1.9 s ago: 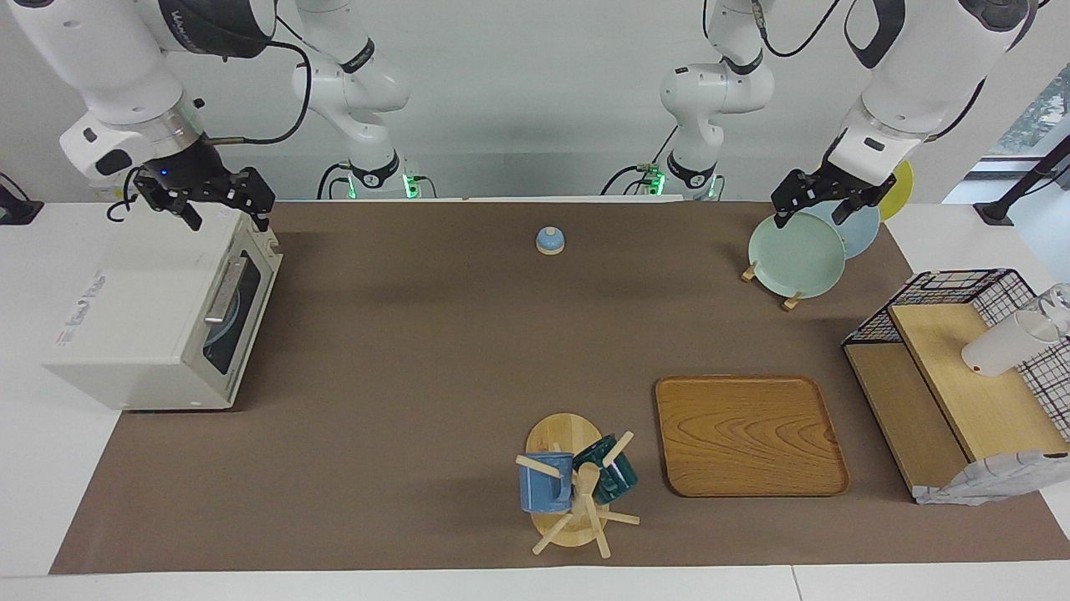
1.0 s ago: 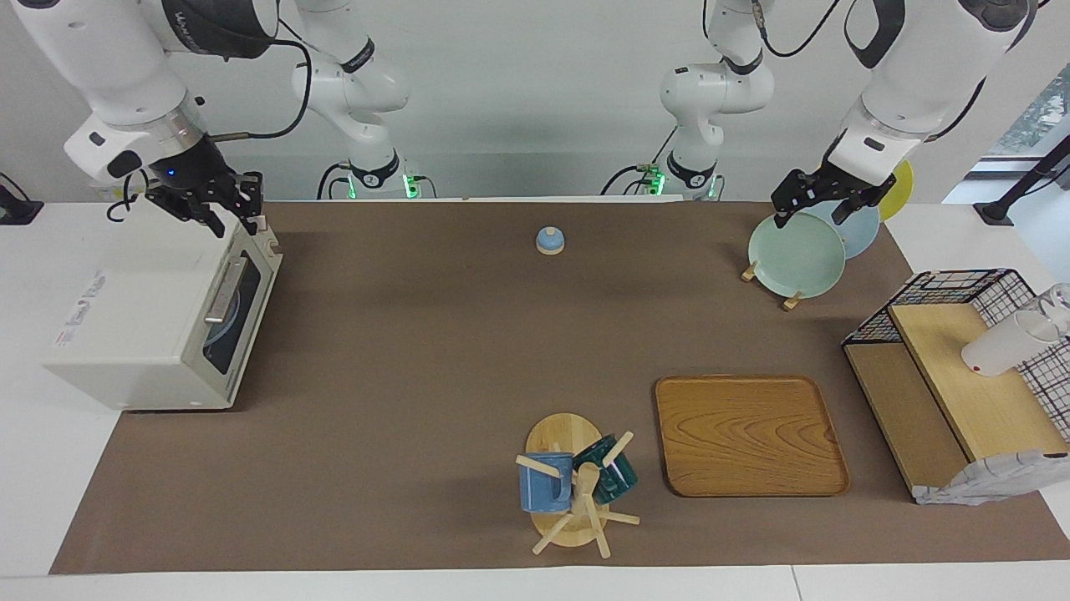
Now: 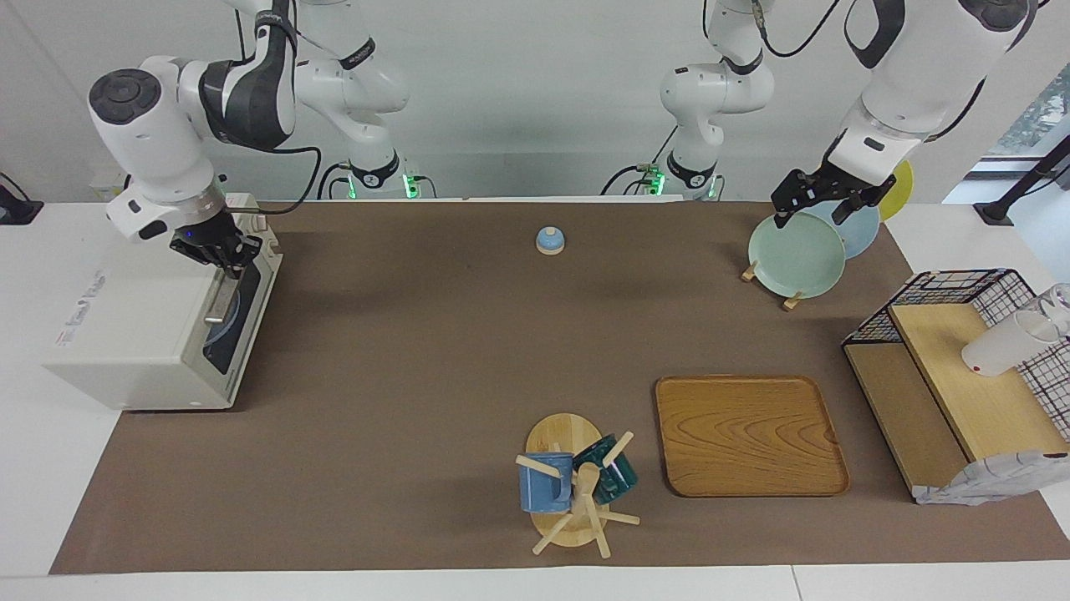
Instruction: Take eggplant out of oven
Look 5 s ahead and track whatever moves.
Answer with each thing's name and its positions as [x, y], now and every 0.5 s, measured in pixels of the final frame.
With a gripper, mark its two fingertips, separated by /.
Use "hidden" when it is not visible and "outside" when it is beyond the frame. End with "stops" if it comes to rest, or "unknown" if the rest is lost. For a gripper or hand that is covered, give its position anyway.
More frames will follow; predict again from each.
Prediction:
oven door with glass window: [237, 312] [237, 312] [238, 312] [242, 313] [261, 316] [280, 327] [290, 336] stops
dark purple eggplant: hidden hidden hidden hidden hidden [211, 316] [223, 316] [226, 316] [226, 316] [229, 316] [242, 326]
robot's right gripper: [235, 275]/[235, 275] [232, 282]/[232, 282] [240, 286]/[240, 286] [246, 287]/[247, 287] [297, 306]/[298, 306] [325, 333]/[326, 333] [337, 345]/[337, 345] [331, 333]/[343, 332] [284, 321]/[327, 318] [285, 323]/[320, 321] [296, 321]/[298, 320]

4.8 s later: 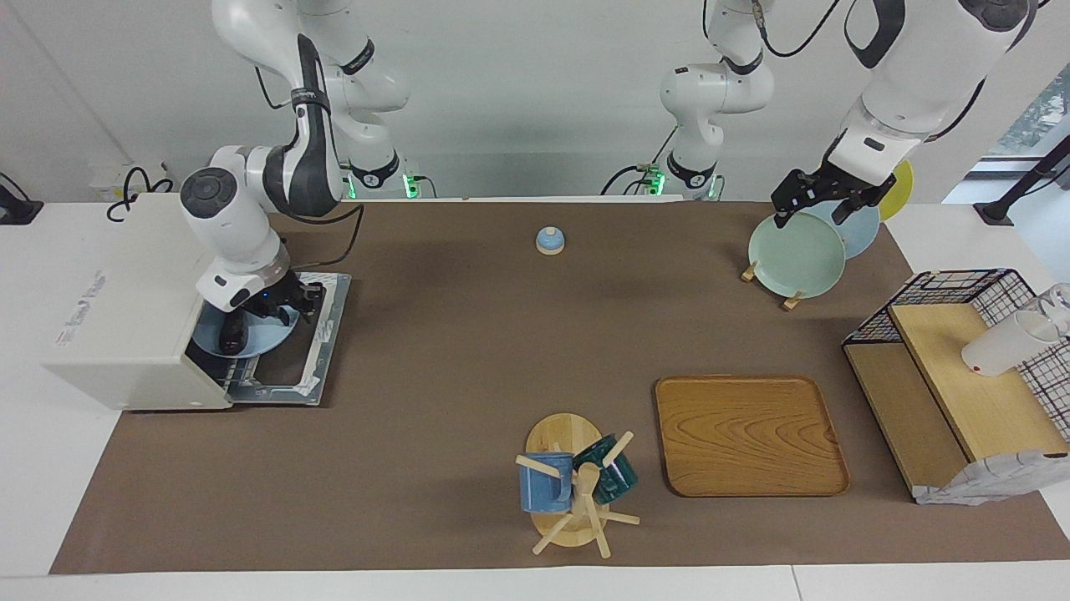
light blue plate: [244, 317] [268, 331] [357, 317] [465, 294] [547, 310] [553, 315] stops
dark purple eggplant: [232, 317] [256, 333] [340, 321] [448, 296] [532, 312] [549, 314] [558, 316] stops
robot's left gripper: [783, 223]/[836, 219] [783, 223]/[836, 219] [784, 223]/[838, 219] [786, 223]/[840, 219] [798, 227]/[851, 221] [803, 228]/[856, 222] [805, 232]/[858, 226] [786, 243]/[839, 237] [667, 305]/[715, 295] [577, 352]/[617, 336] [555, 348]/[592, 330]
robot's right gripper: [288, 322]/[309, 320] [319, 319]/[321, 319] [405, 300]/[406, 300] [509, 282]/[510, 282] [590, 301]/[591, 301] [599, 305]/[604, 305] [566, 317]/[579, 318] [422, 350]/[423, 350] [370, 358]/[371, 358] [346, 353]/[347, 353] [337, 350]/[337, 350]

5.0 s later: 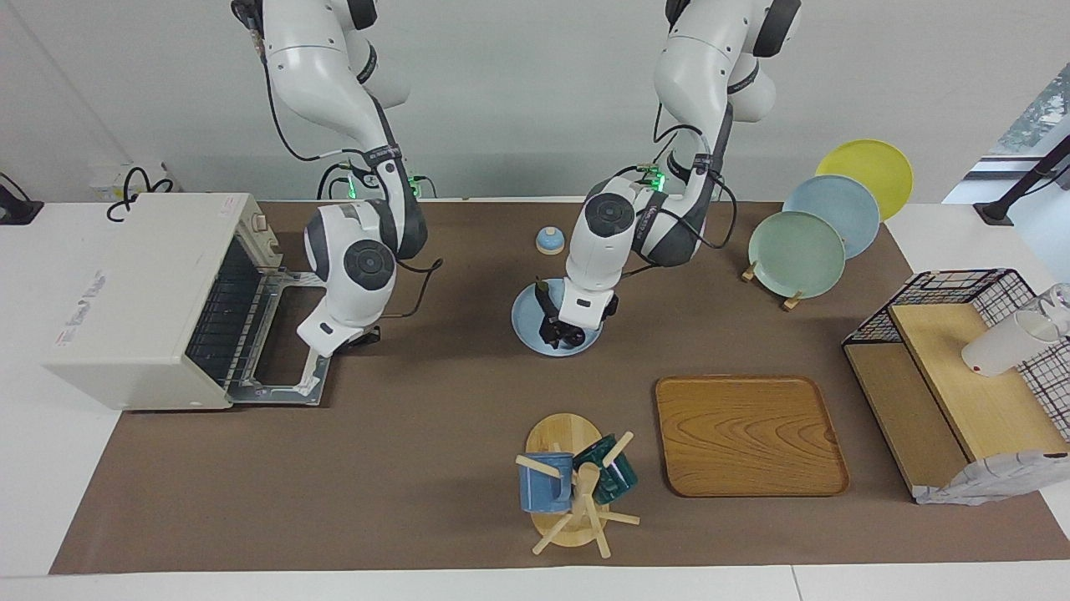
oven door with glass window: [291, 337] [266, 321] [253, 315] [246, 314] [239, 312] stops
dark purple eggplant: [558, 316] [558, 316] [591, 323] [641, 333] [691, 344] [723, 373] [747, 410] [751, 418] stops
robot's left gripper: [556, 348]/[593, 331] [553, 342]/[589, 325] [553, 339]/[580, 328] [562, 339]/[579, 331] [669, 359]/[688, 354] [742, 412]/[762, 406] [752, 436]/[771, 431] [751, 440]/[771, 436] [749, 438]/[790, 429] [801, 375]/[849, 363] [808, 271]/[860, 260]
robot's right gripper: [337, 350]/[338, 350] [315, 328]/[315, 328] [221, 298]/[222, 297] [248, 250]/[248, 250] [252, 243]/[277, 241] [223, 236]/[286, 232] [225, 235]/[288, 232] [223, 234]/[286, 231] [222, 234]/[285, 231] [212, 232]/[273, 233] [212, 231]/[273, 233]

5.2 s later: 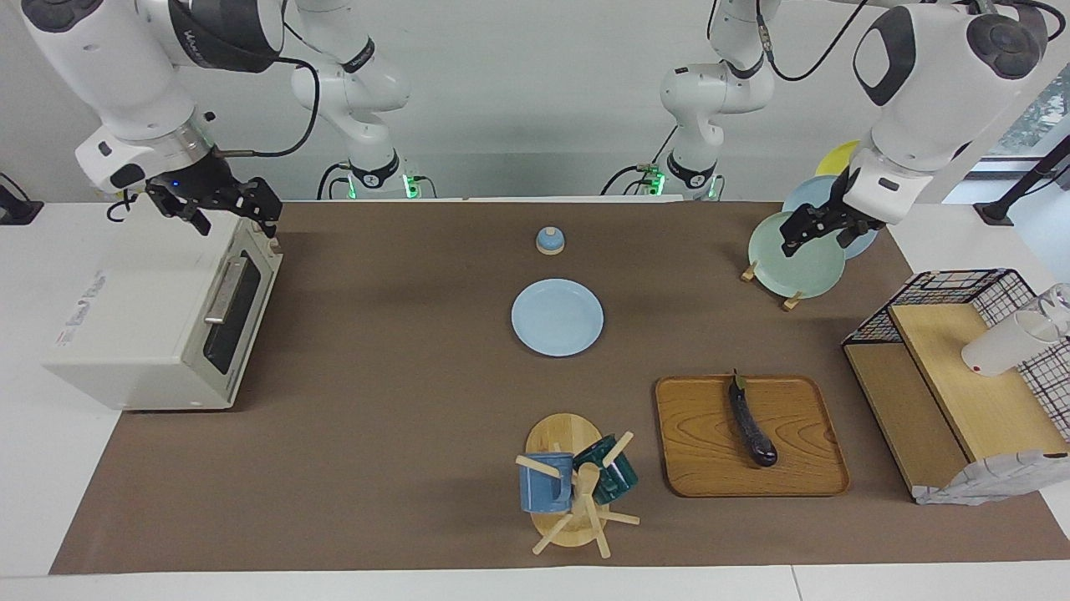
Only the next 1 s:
robot's left gripper: [792, 252]/[843, 243] [774, 239]/[825, 235] [800, 220]/[852, 215]

